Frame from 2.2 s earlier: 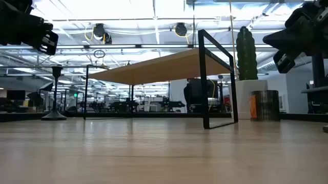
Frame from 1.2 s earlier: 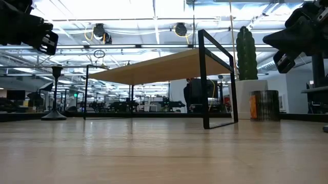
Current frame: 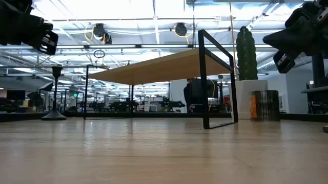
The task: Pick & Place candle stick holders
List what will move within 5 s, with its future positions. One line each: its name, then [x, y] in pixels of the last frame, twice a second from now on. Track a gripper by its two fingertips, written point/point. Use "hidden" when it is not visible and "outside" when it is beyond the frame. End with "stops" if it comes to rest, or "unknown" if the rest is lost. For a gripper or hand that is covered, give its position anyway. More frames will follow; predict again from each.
robot's left gripper: [49, 27]/[39, 22] [49, 27]/[39, 22] [62, 27]/[56, 24] [70, 2]/outside outside [75, 3]/outside outside [106, 21]/[110, 17] [64, 41]/[70, 40] [62, 54]/[67, 54] [58, 55]/[62, 55]

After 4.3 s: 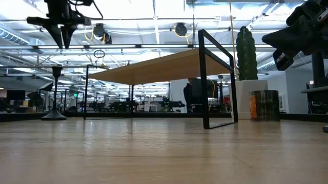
robot's left gripper: [63, 50]/[68, 50] [61, 56]/[66, 56] [58, 55]/[62, 55] [58, 55]/[62, 55] [52, 57]/[62, 58] [50, 58]/[62, 59] [39, 66]/[50, 68] [42, 64]/[52, 66] [48, 63]/[59, 64] [43, 69]/[53, 71] [47, 77]/[57, 79]

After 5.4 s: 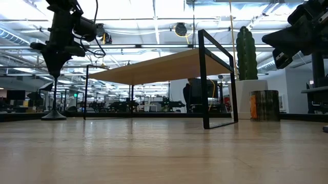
black candlestick holder: [55, 94] [49, 90] [46, 86] [52, 77] [64, 53] [99, 37] [128, 31] [130, 43] [128, 51] stops
robot's left gripper: [54, 78]/[57, 79] [54, 77]/[55, 77] [47, 65]/[48, 65] [52, 54]/[53, 54] [69, 19]/[69, 18] outside [122, 10]/[123, 9] [121, 26]/[122, 25] [123, 36]/[123, 36] stops

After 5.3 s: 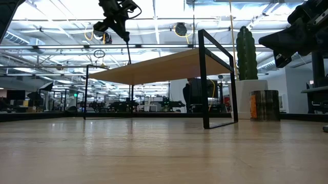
robot's left gripper: [123, 38]/[125, 36] [128, 37]/[130, 35] [128, 17]/[130, 14] outside outside outside outside outside outside outside outside

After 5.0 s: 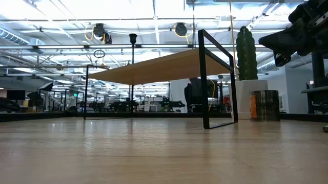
black candlestick holder: hidden hidden hidden hidden hidden hidden hidden [87, 7] [100, 13] [115, 20] [119, 35]
robot's left gripper: outside outside outside outside outside outside outside outside outside outside [113, 21]/[114, 20]

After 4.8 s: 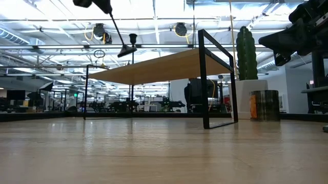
black candlestick holder: [118, 30] [121, 42] [119, 43] [102, 41] [103, 45] [104, 47] [107, 48] [110, 49] stops
robot's left gripper: [108, 14]/[108, 13] [112, 26]/[113, 25] [110, 27]/[111, 26] [94, 23]/[95, 23] [97, 30]/[98, 29] [97, 31]/[98, 30] [100, 32]/[104, 30] [108, 29]/[111, 26] [108, 28]/[112, 25] [103, 19]/[106, 15] outside
robot's right gripper: [259, 45]/[259, 45] [259, 45]/[259, 45] [259, 45]/[259, 45] [259, 45]/[259, 45] [259, 45]/[259, 45] [259, 45]/[259, 45] [259, 45]/[259, 45] [259, 45]/[259, 45] [259, 45]/[259, 45] [259, 45]/[259, 45] [259, 36]/[259, 37]

